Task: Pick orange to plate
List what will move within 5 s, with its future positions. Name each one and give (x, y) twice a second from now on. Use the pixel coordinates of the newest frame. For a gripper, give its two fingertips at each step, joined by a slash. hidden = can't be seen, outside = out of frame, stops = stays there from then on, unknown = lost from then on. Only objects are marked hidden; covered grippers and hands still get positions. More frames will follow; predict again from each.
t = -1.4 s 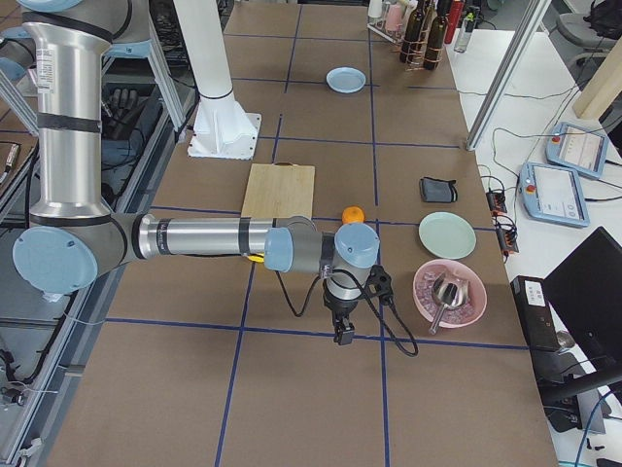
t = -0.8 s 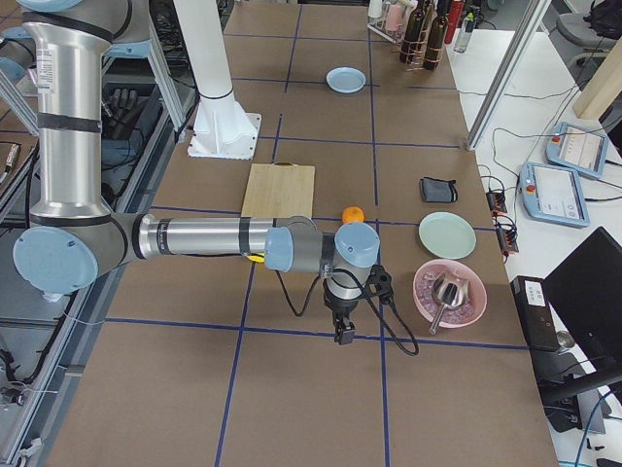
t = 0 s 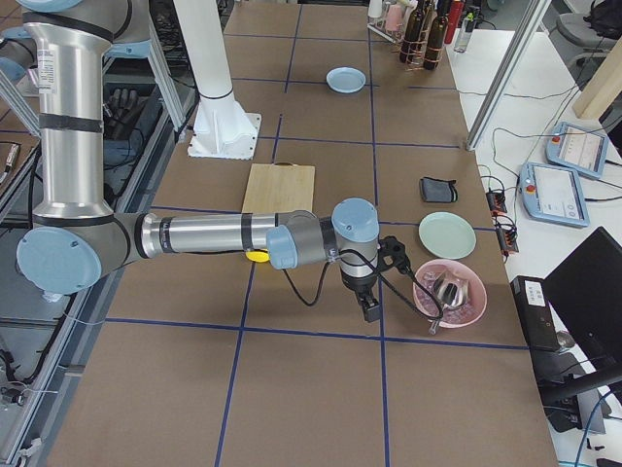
light blue plate: (346, 80) (346, 80) (346, 80) (346, 80) (346, 80) (347, 80) (348, 84) (355, 100) (360, 115) (357, 124) (353, 132)
left gripper: outside outside outside (347, 51)/(347, 48) (346, 69)/(346, 66) (347, 70)/(346, 68) (348, 74)/(347, 72) (353, 88)/(352, 86) (358, 101)/(357, 99) (354, 106)/(353, 104) (350, 111)/(349, 108)

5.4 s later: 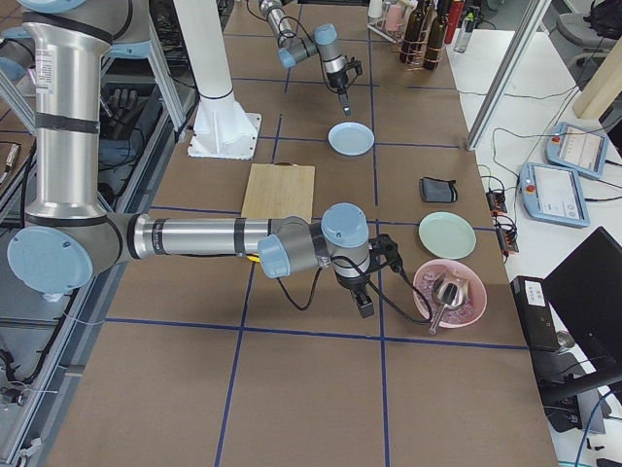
orange fruit: hidden hidden hidden hidden (353, 217) (353, 217) (353, 217) (353, 217) (353, 217) (353, 217) (356, 193)
left gripper: (348, 115)/(347, 111) (357, 66)/(356, 63) (365, 20)/(364, 18) outside outside outside outside outside outside outside outside
right gripper: (367, 317)/(364, 310) (372, 311)/(370, 304) (377, 303)/(374, 296) (375, 286)/(372, 279) (373, 269)/(370, 262) (369, 254)/(367, 247) (365, 241)/(362, 233) (361, 228)/(358, 220) (357, 224)/(355, 214) (355, 225)/(353, 215) (357, 201)/(355, 191)

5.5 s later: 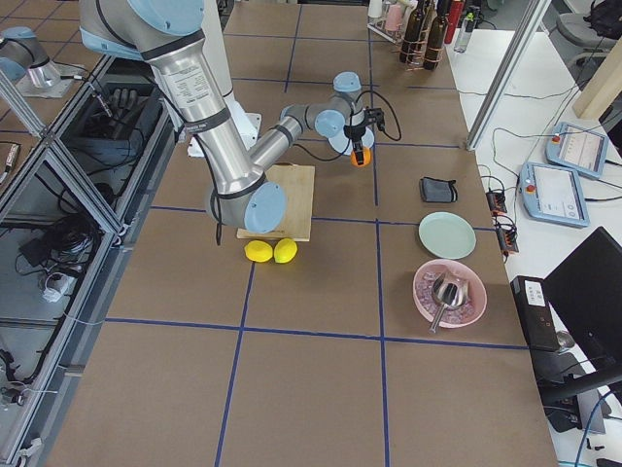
orange fruit: (361, 157) (357, 145) (353, 134) stops
right gripper: (361, 163)/(360, 154) (355, 152)/(355, 143) (350, 141)/(351, 132) (354, 138)/(355, 130) (380, 151)/(383, 144) (399, 188)/(403, 183) (389, 260)/(387, 257) (375, 325)/(369, 323) (340, 347)/(338, 338) (337, 341)/(335, 333) (335, 339)/(333, 332)

